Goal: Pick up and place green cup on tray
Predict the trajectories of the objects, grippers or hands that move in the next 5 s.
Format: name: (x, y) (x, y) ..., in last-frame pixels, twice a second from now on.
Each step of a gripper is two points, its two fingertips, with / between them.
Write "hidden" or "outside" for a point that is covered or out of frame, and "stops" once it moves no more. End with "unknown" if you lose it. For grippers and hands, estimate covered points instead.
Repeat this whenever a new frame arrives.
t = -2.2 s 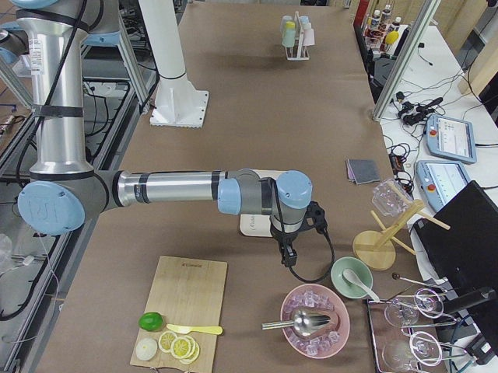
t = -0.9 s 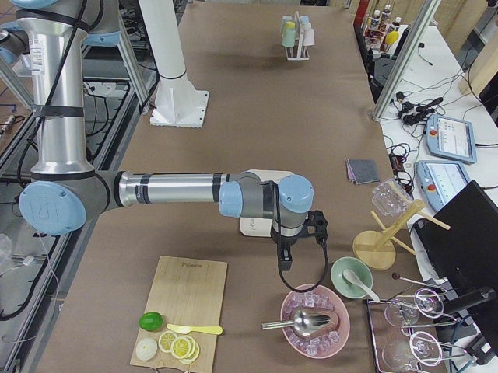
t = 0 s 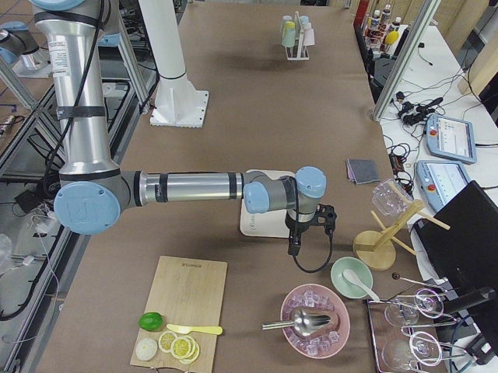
cream rectangular tray: (269, 204) (269, 204) (269, 204) (269, 204) (269, 204) (270, 202) (272, 200) (279, 173) (277, 140) (273, 111) (271, 112)
robot's left gripper: outside/(279, 2) outside/(282, 6) (289, 3)/(283, 13) (292, 8)/(282, 19) (296, 10)/(283, 21) (298, 15)/(284, 22) (292, 28)/(279, 29) (290, 36)/(279, 32) (293, 38)/(282, 33) (295, 41)/(285, 35) (296, 45)/(286, 39)
robot's right gripper: (292, 228)/(291, 252) (290, 217)/(290, 238) (273, 220)/(271, 242) (265, 226)/(263, 244) (265, 229)/(263, 247) (267, 234)/(265, 242) (268, 234)/(268, 235) (278, 205)/(278, 206) (285, 159)/(285, 160) (274, 134)/(274, 134) (271, 130)/(271, 131)

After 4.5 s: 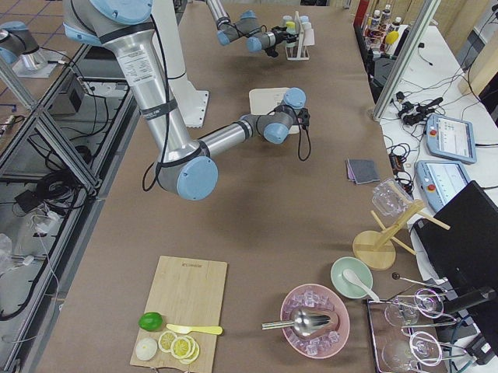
green cup: (290, 37) (290, 37) (290, 37) (290, 37) (291, 36) (291, 34) (290, 29) (291, 24) (293, 20) (295, 21) (295, 29)
robot's left gripper: (295, 41)/(285, 34) (296, 45)/(286, 39) (296, 46)/(286, 40) (296, 48)/(286, 42) (296, 47)/(288, 42) (296, 46)/(288, 41) (295, 40)/(287, 36) (294, 32)/(287, 28) (296, 29)/(289, 26) (301, 27)/(293, 26) (302, 33)/(295, 36)
robot's right gripper: (275, 135)/(275, 136) (271, 130)/(271, 131) (268, 132)/(268, 132) (276, 132)/(276, 141) (289, 150)/(286, 168) (279, 198)/(275, 219) (269, 244)/(268, 270) (266, 259)/(266, 286) stops

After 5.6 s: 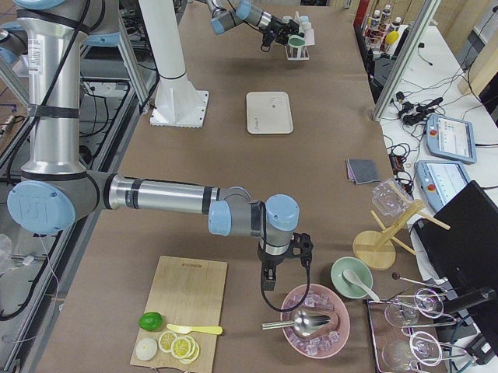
green cup: (295, 40) (291, 51) (287, 63) (286, 76) (283, 85) (279, 90) (274, 95) (272, 99) stops
robot's left gripper: (302, 42)/(295, 49) (299, 51)/(291, 61) (294, 67)/(285, 76) (292, 83)/(282, 91) (289, 94)/(278, 100) (286, 98)/(275, 102) (280, 104)/(269, 107) (277, 109)/(265, 112) stops

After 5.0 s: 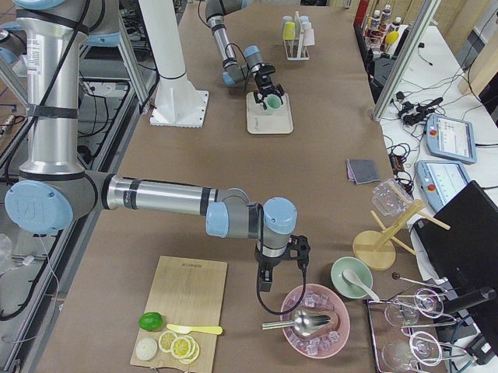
robot's left gripper: (279, 109)/(265, 114) (279, 106)/(264, 111) (277, 102)/(261, 107) (278, 99)/(263, 104) (296, 89)/(281, 97) (312, 78)/(300, 88) (318, 55)/(309, 68) (314, 37)/(307, 48) (306, 10)/(303, 19) outside/(288, 5) outside/(272, 4)

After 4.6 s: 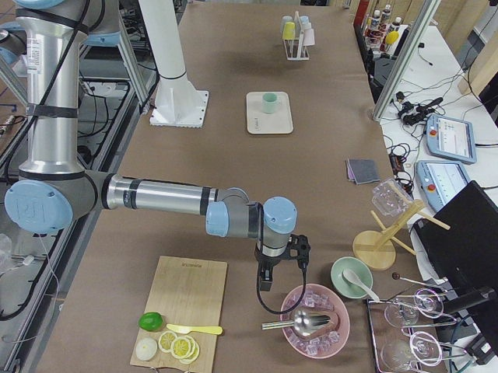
robot's left gripper: outside/(285, 4) outside/(270, 4) outside/(268, 4) outside/(269, 3) outside/(269, 3) outside/(267, 4) stops

